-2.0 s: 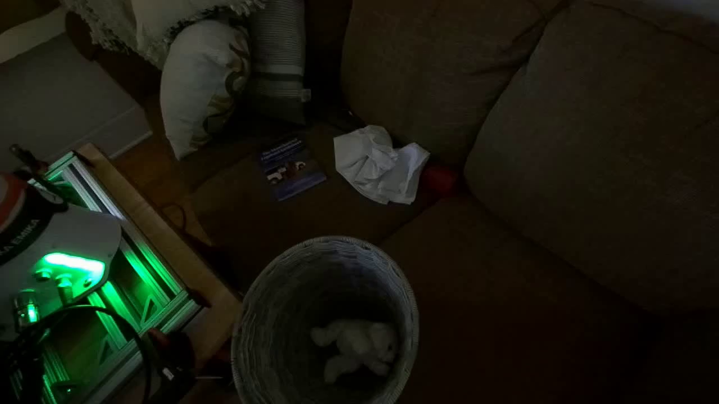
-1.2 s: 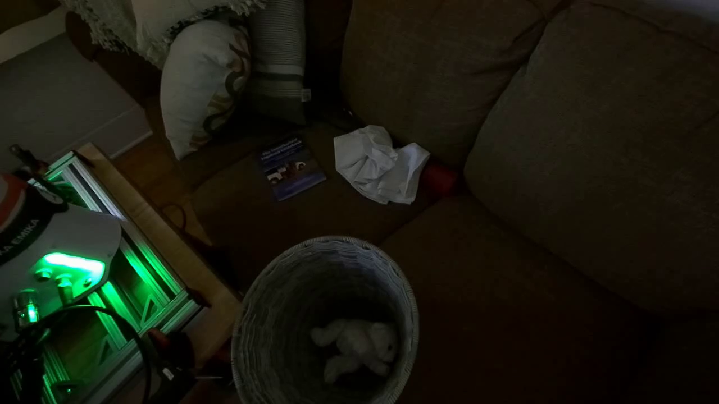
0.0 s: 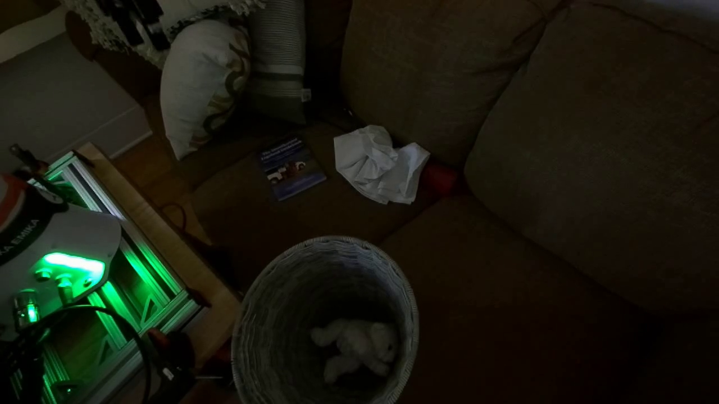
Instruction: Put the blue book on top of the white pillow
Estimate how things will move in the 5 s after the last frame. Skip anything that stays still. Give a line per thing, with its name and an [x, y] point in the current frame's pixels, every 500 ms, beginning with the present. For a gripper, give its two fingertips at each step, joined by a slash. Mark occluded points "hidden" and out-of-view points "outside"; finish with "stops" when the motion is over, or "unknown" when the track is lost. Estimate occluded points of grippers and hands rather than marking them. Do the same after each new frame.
gripper: [167, 49]/[142, 45] [211, 135]/[183, 124] [217, 126]/[187, 121] [243, 140]/[209, 144] [277, 160]/[243, 166] [279, 155]/[247, 162] [276, 160]/[247, 169] [276, 156]/[251, 168] [281, 149]/[259, 162] [282, 155]/[263, 169] [298, 156]/[285, 175]

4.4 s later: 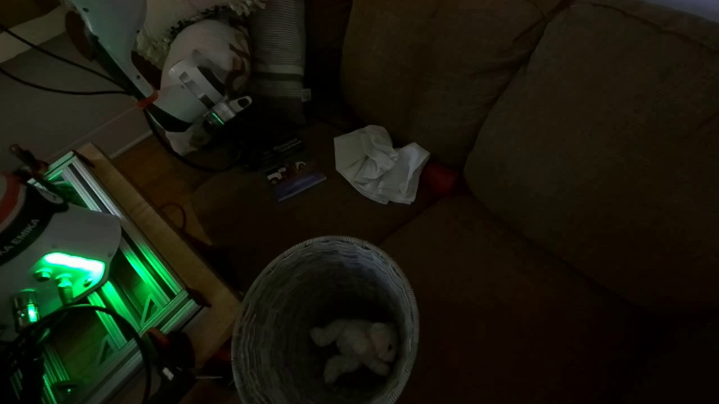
blue book: [291, 168] [299, 167] [308, 165] [317, 161] [329, 154] [334, 143] [320, 132] [285, 107] [244, 70] [263, 43] [275, 2]
gripper: [279, 155]/[259, 168] [295, 155]/[281, 172] [304, 165]/[292, 184] [307, 155]/[297, 176] [321, 139]/[317, 163] [331, 135]/[330, 145] [314, 126]/[314, 129] [285, 97]/[285, 100] [241, 59]/[242, 64] [257, 37]/[259, 42] outside

